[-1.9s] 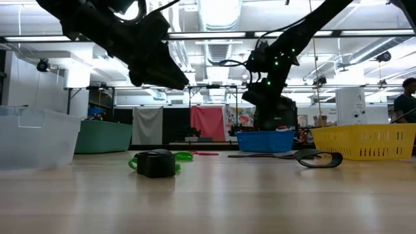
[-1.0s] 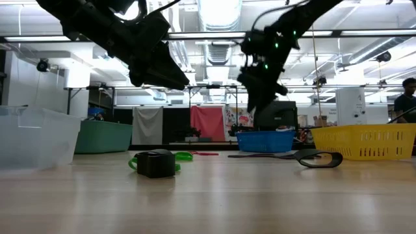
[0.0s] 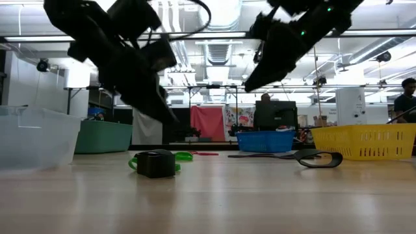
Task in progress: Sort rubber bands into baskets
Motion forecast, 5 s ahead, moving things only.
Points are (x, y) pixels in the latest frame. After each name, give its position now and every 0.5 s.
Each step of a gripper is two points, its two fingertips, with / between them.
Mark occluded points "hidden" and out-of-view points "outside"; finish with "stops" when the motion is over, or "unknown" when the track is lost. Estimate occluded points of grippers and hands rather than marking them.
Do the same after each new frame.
green rubber band: (179, 156) (179, 156) (179, 156) (180, 155) (184, 137) (200, 83) (200, 81) (205, 83) (229, 99) (254, 116) (269, 125)
robot's left gripper: (178, 126)/(175, 124) (174, 156)/(171, 158) (168, 155)/(167, 158) (168, 156)/(168, 156) (180, 134)/(180, 134) (202, 66)/(202, 66) (207, 62)/(207, 62) (206, 64)/(206, 64) (200, 76)/(203, 72) (198, 80)/(202, 75) (198, 80)/(202, 75)
robot's right gripper: (246, 87)/(246, 90) (245, 77)/(244, 81) (244, 77)/(244, 81) (244, 77)/(244, 81) (244, 78)/(244, 82) (238, 72)/(237, 75) (212, 77)/(212, 77) (205, 80)/(205, 80) (227, 98)/(227, 98) (254, 110)/(254, 110) (263, 121)/(265, 120)

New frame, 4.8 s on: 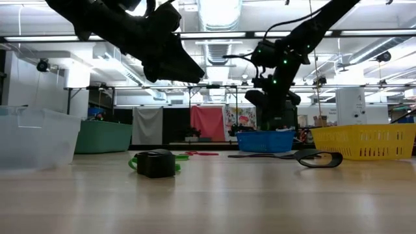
thin red rubber band: (202, 153) (202, 153) (202, 153) (202, 153) (202, 153) (202, 153) (201, 153) (202, 140) (205, 117) (207, 95) (213, 90)
robot's left gripper: (198, 80)/(202, 75) (198, 80)/(202, 75) (192, 91)/(197, 86) (186, 121)/(192, 117) (191, 149)/(197, 150) (182, 153)/(189, 155) (185, 161)/(186, 162) (200, 141)/(200, 141) (208, 99)/(208, 99) (207, 68)/(207, 68) (211, 61)/(211, 61)
robot's right gripper: (263, 120)/(264, 120) (261, 121)/(267, 120) (252, 111)/(259, 111) (261, 68)/(266, 73) (261, 76)/(266, 82) (261, 78)/(266, 84) (262, 79)/(267, 84) (260, 86)/(265, 91) (257, 81)/(260, 86) (230, 69)/(232, 75) (212, 73)/(214, 77)

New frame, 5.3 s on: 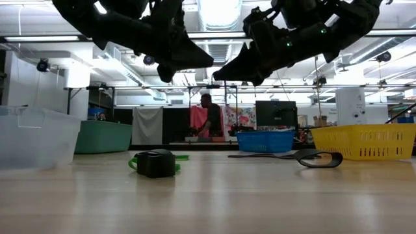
thin red rubber band: (216, 90) (242, 94) (316, 83) (353, 107) hidden hidden hidden hidden hidden hidden hidden
long thin dark rubber band: (260, 156) (260, 156) (260, 156) (260, 156) (260, 156) (260, 156) (260, 156) (260, 156) (259, 151) (244, 122) (203, 82)
robot's left gripper: (211, 62)/(211, 61) (206, 74)/(209, 67) (207, 73)/(209, 65) (207, 73)/(209, 65) (207, 74)/(209, 66) (221, 77)/(224, 70) (248, 133)/(252, 134) (247, 156)/(250, 159) (250, 155)/(250, 155) (250, 106)/(250, 106) (229, 35)/(229, 35)
robot's right gripper: (214, 77)/(214, 77) (245, 74)/(245, 75) (312, 60)/(312, 60) (346, 94)/(346, 94) (338, 98)/(340, 97) (305, 89)/(307, 90) (292, 76)/(294, 79) (292, 84)/(294, 87) (280, 79)/(282, 84) (274, 83)/(276, 87) (271, 79)/(273, 83)

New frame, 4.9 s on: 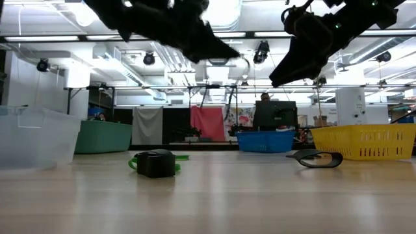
long thin dark rubber band: (226, 89) (143, 62) (66, 79) (40, 92) hidden hidden hidden hidden hidden hidden hidden
green rubber band: (174, 158) (174, 158) (174, 158) (174, 158) (174, 158) (174, 158) (174, 158) (174, 158) (174, 158) (175, 158) (183, 148)
robot's left gripper: (237, 54)/(237, 54) (168, 18)/(168, 18) (66, 35)/(66, 35) outside (6, 72)/(6, 72) (7, 102)/(5, 101) (85, 90)/(77, 85) (173, 98)/(172, 99) (186, 141)/(185, 145) (180, 162)/(179, 166) (180, 151)/(180, 151)
robot's right gripper: (271, 79)/(273, 84) (271, 79)/(273, 84) (271, 79)/(273, 83) (270, 78)/(272, 83) (270, 78)/(271, 82) (270, 78)/(271, 82) (267, 75)/(269, 79) (263, 76)/(265, 81) (270, 67)/(271, 72) (269, 71)/(271, 76) (273, 79)/(274, 83)

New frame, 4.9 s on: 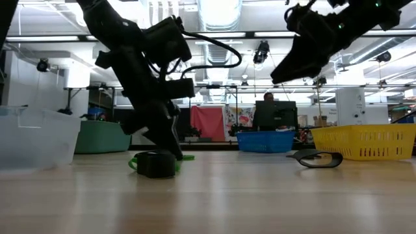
green rubber band: (179, 158) (206, 87) (207, 85) (212, 85) (242, 94) (262, 112) hidden hidden hidden hidden hidden
robot's left gripper: (179, 157)/(179, 157) (208, 79)/(208, 79) (208, 66)/(208, 66) (207, 70)/(207, 70) (202, 81)/(203, 78) (197, 84)/(200, 79) (196, 87)/(199, 82) (196, 89)/(199, 84) (179, 105)/(175, 96) (157, 130)/(148, 126) (163, 152)/(154, 153)
robot's right gripper: (271, 76)/(273, 80) (266, 69)/(266, 73) (233, 75)/(233, 76) (211, 78)/(212, 78) (228, 89)/(228, 89) (257, 111)/(257, 111) (260, 119)/(260, 119) (258, 121)/(263, 121) (258, 123)/(264, 123) (250, 114)/(256, 114) (248, 111)/(253, 112)

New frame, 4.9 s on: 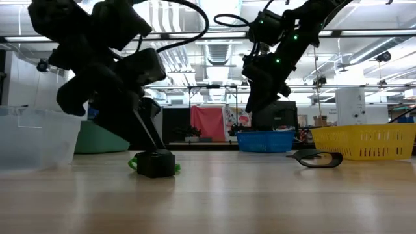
black rubber band: (153, 157) (144, 135) (134, 114) (106, 105) (96, 113) hidden hidden hidden hidden hidden hidden
wide black rubber band: (318, 159) (318, 159) (318, 159) (318, 159) (318, 159) (318, 159) (318, 159) (318, 159) (314, 153) (290, 126) (239, 99)
robot's left gripper: (161, 150)/(153, 150) (157, 157)/(152, 157) (144, 126)/(144, 126) (110, 105)/(110, 105) (92, 112)/(95, 113) (109, 104)/(115, 104) (142, 71)/(146, 69) (148, 77)/(151, 75) (153, 83)/(156, 81) (171, 77)/(173, 71) (199, 72)/(197, 65)
robot's right gripper: (248, 111)/(253, 112) (249, 112)/(254, 112) (250, 113)/(255, 114) (248, 112)/(253, 113) (246, 111)/(252, 112) (255, 105)/(259, 107) (318, 108)/(308, 113) (328, 146)/(317, 146) (333, 165)/(325, 165) (283, 127)/(283, 127) (204, 87)/(204, 87)

